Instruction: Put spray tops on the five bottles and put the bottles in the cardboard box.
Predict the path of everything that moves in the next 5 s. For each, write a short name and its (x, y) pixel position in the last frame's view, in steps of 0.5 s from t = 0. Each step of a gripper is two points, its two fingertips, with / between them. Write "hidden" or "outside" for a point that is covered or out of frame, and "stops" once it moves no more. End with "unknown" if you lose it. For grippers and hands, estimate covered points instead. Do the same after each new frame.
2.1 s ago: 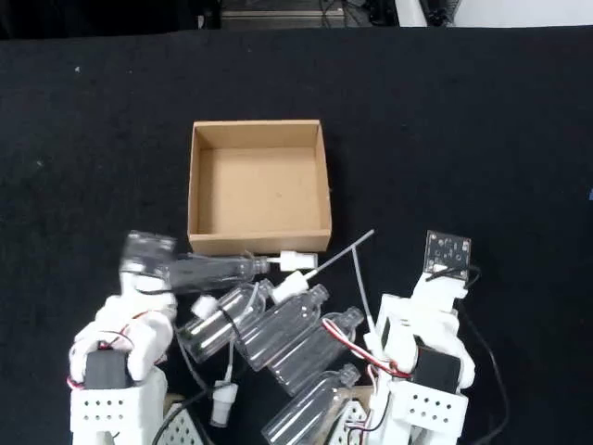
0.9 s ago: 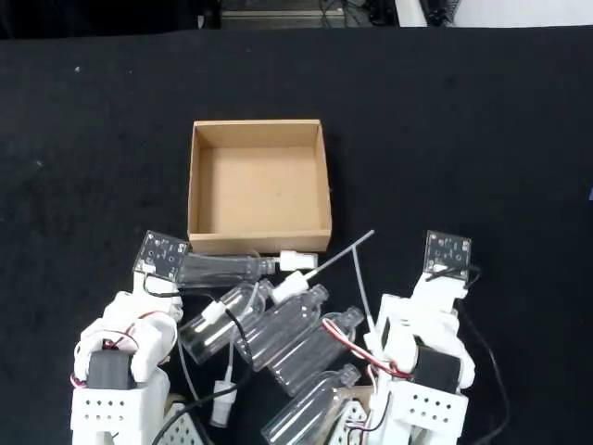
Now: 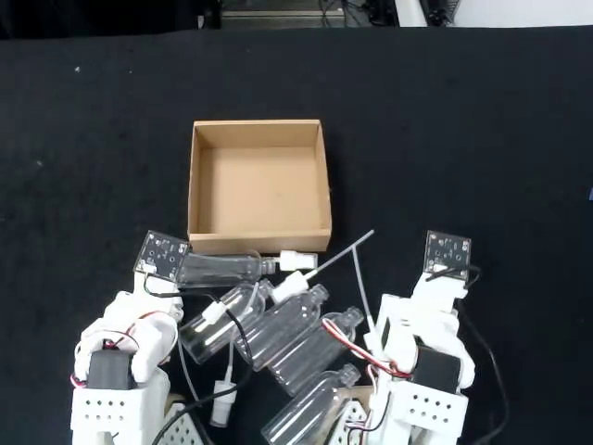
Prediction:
clear plastic bottle: (225, 321) (225, 321) (225, 321) (225, 321) (225, 321) (225, 321) (226, 321) (225, 319) (222, 313) (218, 302) (181, 260)
white spray top with tube: (174, 321) (174, 321) (174, 321) (174, 321) (174, 321) (174, 321) (174, 321) (172, 321) (169, 321) (164, 322) (162, 322)
left gripper: (158, 299)/(165, 301) (123, 277)/(133, 278) (88, 255)/(101, 254) (84, 236)/(129, 236) (169, 270)/(209, 293) (198, 303)/(233, 333) (204, 304)/(237, 335) (207, 306)/(234, 333) (204, 303)/(231, 331) (198, 299)/(228, 327) (158, 260)/(193, 283)
right gripper: (408, 301)/(417, 303) (411, 274)/(422, 276) (414, 247)/(427, 248) (426, 232)/(459, 230) (405, 248)/(442, 248) (395, 269)/(431, 269) stops

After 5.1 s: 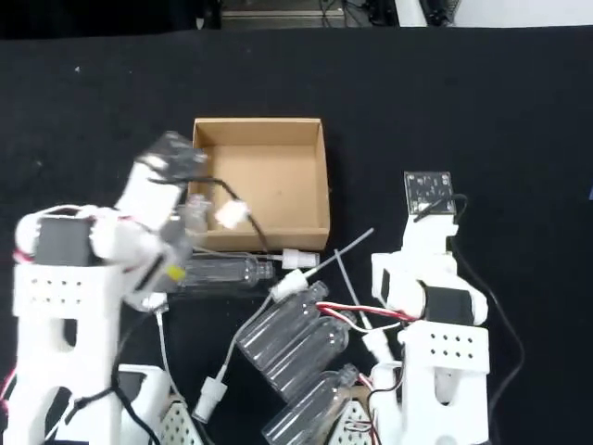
clear plastic bottle: (171, 249) (44, 255) hidden hidden hidden hidden hidden hidden (68, 200) (171, 177) (198, 184)
white spray top with tube: (161, 322) (161, 322) (161, 322) (161, 322) (161, 322) (164, 321) (174, 304) (213, 224) (293, 169) (388, 144) (378, 104)
clear plastic bottle: (220, 273) (220, 273) (220, 273) (220, 273) (220, 273) (229, 274) (236, 275) stops
left gripper: (148, 250)/(184, 272) (23, 260)/(74, 270) (0, 299)/(6, 287) outside outside outside outside outside (52, 213)/(101, 210) (150, 188)/(199, 194) (177, 193)/(224, 200)
right gripper: (394, 273)/(430, 273) (345, 260)/(380, 248) (199, 276)/(227, 254) (134, 295)/(162, 273) (137, 304)/(167, 283) (144, 303)/(165, 287) (157, 285)/(172, 273) (192, 200)/(212, 189) (274, 140)/(302, 135) (376, 114)/(413, 115) (367, 72)/(407, 71)

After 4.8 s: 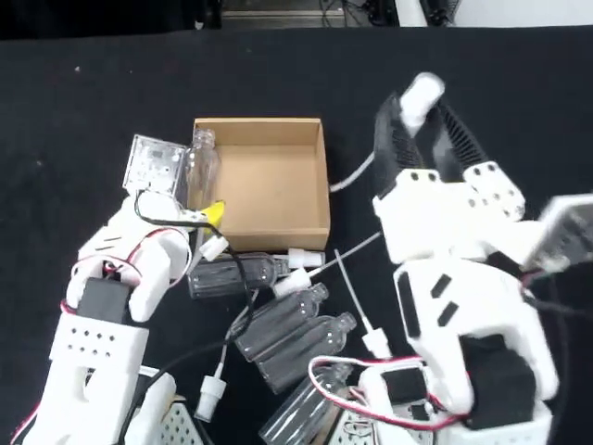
clear plastic bottle: (200, 182) (195, 187) (211, 192) (224, 197) (224, 197) (224, 197) (222, 197) (122, 165) (12, 135) hidden hidden
white spray top with tube: (403, 124) (340, 74) (311, 55) (282, 43) (258, 66) (248, 104) (230, 150) (109, 113) (5, 134) hidden hidden
left gripper: (180, 193)/(223, 201) (172, 193)/(226, 199) (190, 195)/(243, 205) (204, 197)/(256, 210) (204, 197)/(255, 210) (204, 197)/(255, 210) (204, 197)/(255, 210) (102, 164)/(161, 157) (0, 134)/(44, 116) outside outside
right gripper: (393, 94)/(432, 95) (329, 39)/(371, 36) (300, 19)/(342, 16) (270, 9)/(312, 5) (242, 40)/(283, 32) (232, 81)/(275, 64) (218, 129)/(271, 98) (326, 124)/(342, 121) (322, 187)/(333, 185) (320, 191)/(331, 190) (318, 195)/(330, 194)

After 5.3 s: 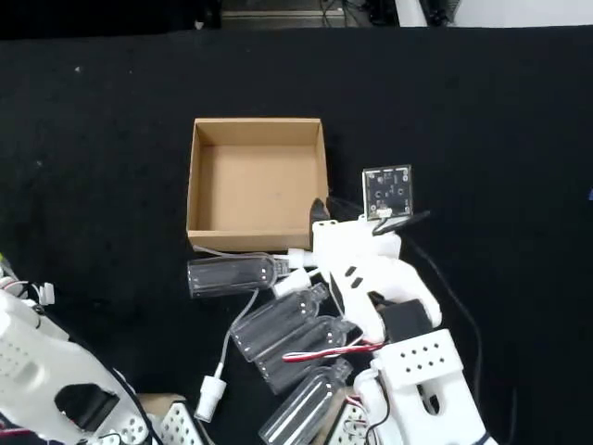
clear plastic bottle: hidden hidden hidden hidden hidden hidden hidden hidden hidden (16, 153) (82, 137)
left gripper: outside outside outside outside outside outside outside outside outside (12, 142)/(36, 127) (72, 122)/(105, 111)
right gripper: (317, 197)/(329, 197) (317, 197)/(329, 197) (317, 197)/(329, 197) (317, 197)/(329, 197) (317, 197)/(329, 197) (317, 197)/(329, 197) (317, 197)/(329, 197) (317, 197)/(329, 197) (324, 194)/(336, 193) (338, 187)/(350, 187) (338, 187)/(350, 187)

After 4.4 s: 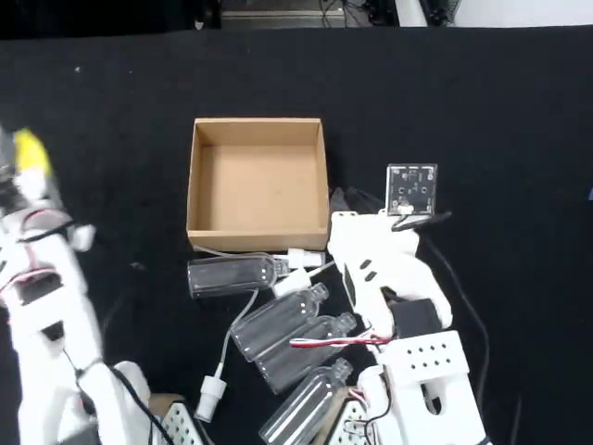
clear plastic bottle: (3, 156) (69, 140) (134, 125) (200, 109) (202, 117) (206, 124) (208, 129) (210, 133) (211, 138) (212, 143) (212, 146)
white spray top with tube: hidden hidden hidden (196, 72) (198, 81) (203, 88) (205, 93) (206, 98) (208, 103) (208, 109) (208, 113)
left gripper: (0, 146)/(22, 130) (60, 126)/(91, 114) (120, 106)/(159, 98) (180, 86)/(228, 82) (182, 93)/(231, 89) (185, 101)/(233, 97) (188, 105)/(236, 103) (191, 109)/(239, 108) (193, 112)/(242, 113) (194, 113)/(244, 116) (192, 115)/(241, 118)

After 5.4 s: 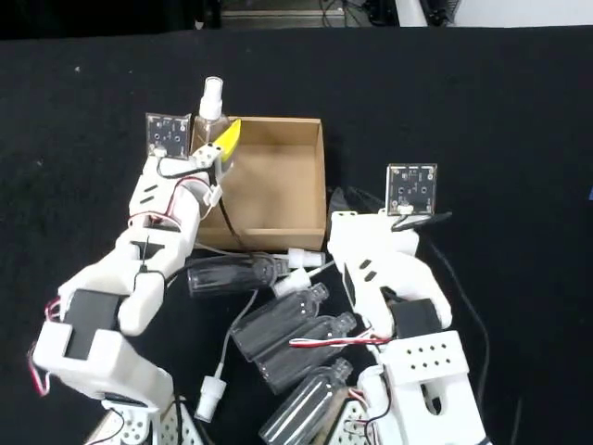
left gripper: (189, 117)/(240, 119) (183, 134)/(235, 138) (181, 154)/(224, 159) (181, 171)/(215, 177) (189, 179)/(214, 184) (196, 185)/(212, 189) (196, 185)/(208, 188) (175, 184)/(187, 186) (142, 189)/(154, 190) (148, 203)/(160, 203) (167, 213)/(179, 213)

